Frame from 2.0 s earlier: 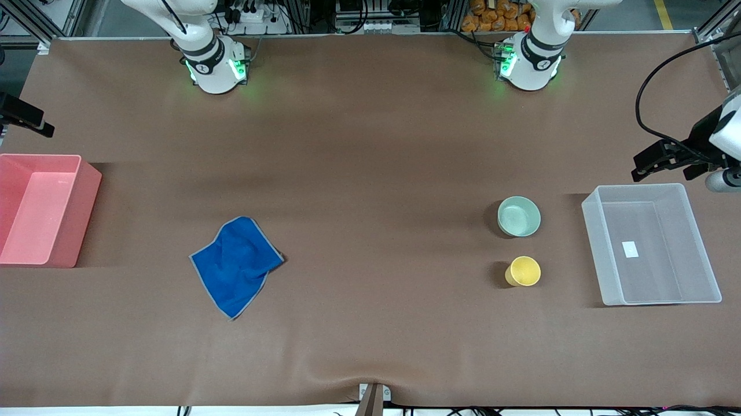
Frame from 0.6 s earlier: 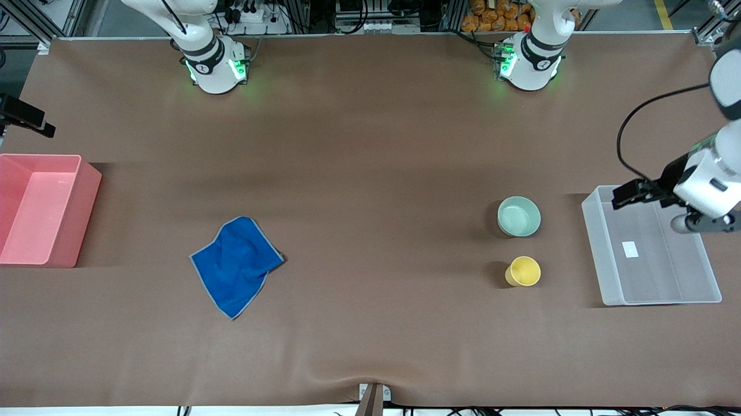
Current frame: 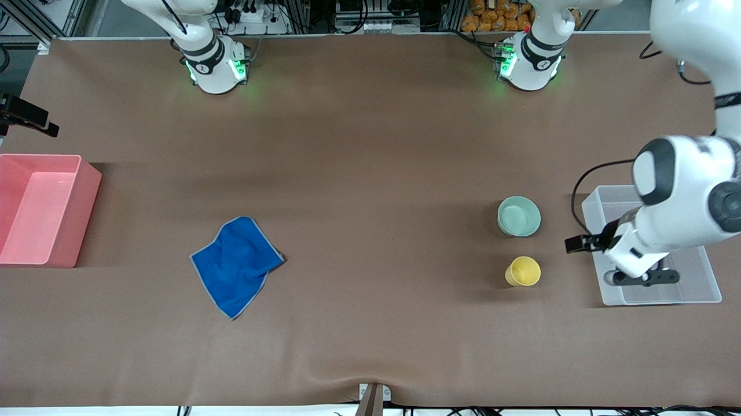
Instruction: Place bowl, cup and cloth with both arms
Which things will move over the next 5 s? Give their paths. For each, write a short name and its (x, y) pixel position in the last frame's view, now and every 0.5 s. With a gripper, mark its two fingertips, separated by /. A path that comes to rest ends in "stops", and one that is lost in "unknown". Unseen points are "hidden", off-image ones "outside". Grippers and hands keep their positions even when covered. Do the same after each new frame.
yellow cup: (523, 272) (523, 272) (523, 272) (530, 273) (549, 277) (594, 272) (631, 259) (637, 264) stops
robot's left gripper: (568, 249)/(604, 248) (549, 263)/(583, 261) (532, 270)/(562, 268) (537, 272)/(546, 271) (556, 276)/(557, 276) (636, 266)/(637, 266) (665, 251)/(666, 251) (651, 266)/(652, 266) (643, 270)/(661, 271) (655, 253)/(686, 255) (584, 251)/(612, 249)
robot's right gripper: (10, 131)/(57, 132) (69, 150)/(111, 157) (117, 186)/(153, 200) (160, 205)/(188, 225) (182, 219)/(205, 241) (195, 225)/(214, 246) (206, 225)/(223, 247) (221, 226)/(238, 246) (222, 228)/(235, 245) (228, 238)/(229, 239) (223, 238)/(224, 239)

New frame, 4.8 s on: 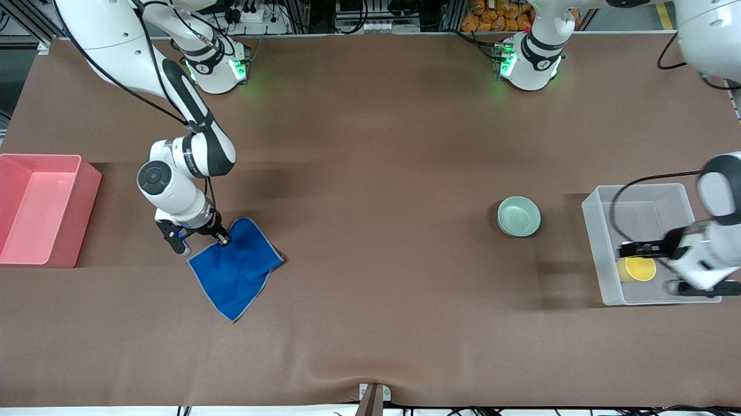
blue cloth: (235, 268) (218, 258) (201, 248) (174, 246) (133, 222) (77, 196) (36, 166) (24, 174) (31, 184) (38, 194) (44, 201)
pale green bowl: (519, 216) (519, 216) (519, 216) (519, 216) (520, 225) (560, 237) (642, 219) (651, 217) (645, 220) (640, 222) (636, 224)
robot's left gripper: (621, 254)/(652, 253) (557, 251)/(584, 247) (527, 229)/(551, 224) (525, 221)/(543, 217) (534, 221)/(538, 220) (581, 232)/(582, 232) (662, 218)/(663, 218) (671, 216)/(672, 216) (660, 220)/(660, 220) (652, 221)/(662, 221) (657, 229)/(690, 230)
robot's right gripper: (227, 239)/(228, 240) (215, 233)/(215, 234) (184, 229)/(185, 230) (163, 228)/(164, 229) (111, 202)/(113, 202) (42, 170)/(44, 170) outside outside (22, 184)/(24, 183) outside/(10, 183) outside

